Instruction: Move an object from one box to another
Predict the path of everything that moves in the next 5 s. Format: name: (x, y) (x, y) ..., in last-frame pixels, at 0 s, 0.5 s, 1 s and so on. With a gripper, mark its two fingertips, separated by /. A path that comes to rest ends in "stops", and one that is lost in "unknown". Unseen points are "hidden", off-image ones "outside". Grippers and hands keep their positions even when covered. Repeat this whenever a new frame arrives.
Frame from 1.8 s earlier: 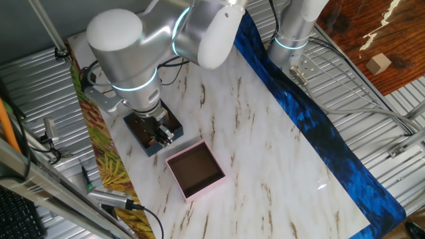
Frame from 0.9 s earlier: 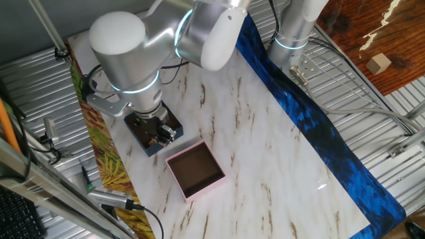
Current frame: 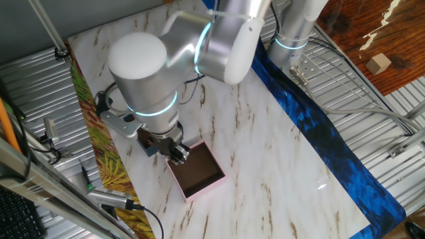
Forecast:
small wooden cube: (176, 161) (179, 159) (180, 159) (185, 159) (189, 158) (192, 157) (193, 155) (193, 154) (190, 157) (186, 161) (185, 163)
left gripper: (179, 163)/(174, 158) (181, 162)/(177, 157) (182, 162)/(178, 157) (187, 161)/(182, 156) (192, 161)/(187, 156) (195, 159)/(189, 154) (196, 157)/(191, 152) (197, 156)/(191, 151) (197, 157)/(189, 151) (198, 158)/(187, 150) (195, 157)/(184, 149)

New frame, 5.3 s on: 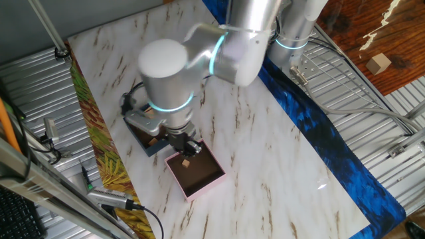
left gripper: (190, 156)/(179, 147) (182, 157)/(171, 147) (180, 157)/(170, 148) (180, 156)/(169, 146) (177, 150)/(166, 140) (166, 138)/(156, 128) (162, 134)/(152, 123) (162, 133)/(152, 123) (160, 129)/(150, 119) (155, 121)/(145, 111) (154, 119)/(145, 109)

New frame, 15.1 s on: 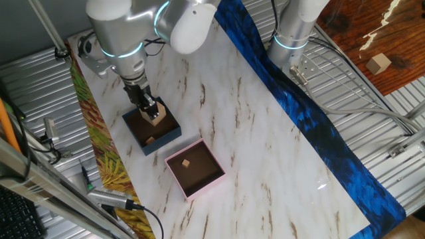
left gripper: (154, 118)/(147, 106) (151, 118)/(145, 106) (151, 119)/(145, 106) (151, 118)/(144, 105) (149, 114)/(143, 102) (148, 112)/(142, 100) (147, 110)/(141, 98) (149, 108)/(142, 96) (149, 112)/(143, 99) (157, 119)/(150, 107) (158, 121)/(151, 108)
right gripper: outside outside (412, 35)/(410, 28) (401, 47)/(400, 38) (402, 48)/(399, 38) (398, 50)/(396, 41) (394, 52)/(392, 43) (383, 59)/(383, 50) (381, 65)/(380, 57) (379, 69)/(378, 61) (378, 70)/(377, 62)

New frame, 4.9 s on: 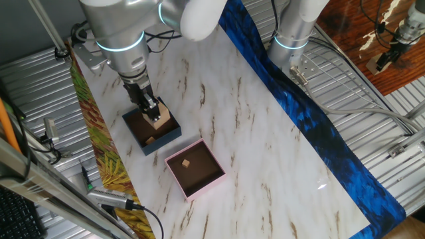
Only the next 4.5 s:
large wooden block: (156, 116) (160, 122) (165, 128) (167, 131) (169, 133) (171, 136) (175, 140) (178, 144) (185, 154) (196, 162)
left gripper: (157, 119)/(150, 107) (162, 126)/(155, 114) (167, 133)/(160, 120) (170, 136)/(163, 123) (172, 138)/(165, 125) (175, 142)/(168, 128) (179, 146)/(171, 132) (182, 150)/(175, 136) (190, 160)/(181, 147) (201, 170)/(193, 156)
right gripper: (379, 70)/(377, 62) (377, 69)/(375, 62) (375, 69)/(373, 62) (374, 69)/(372, 62) (372, 69)/(371, 62) stops

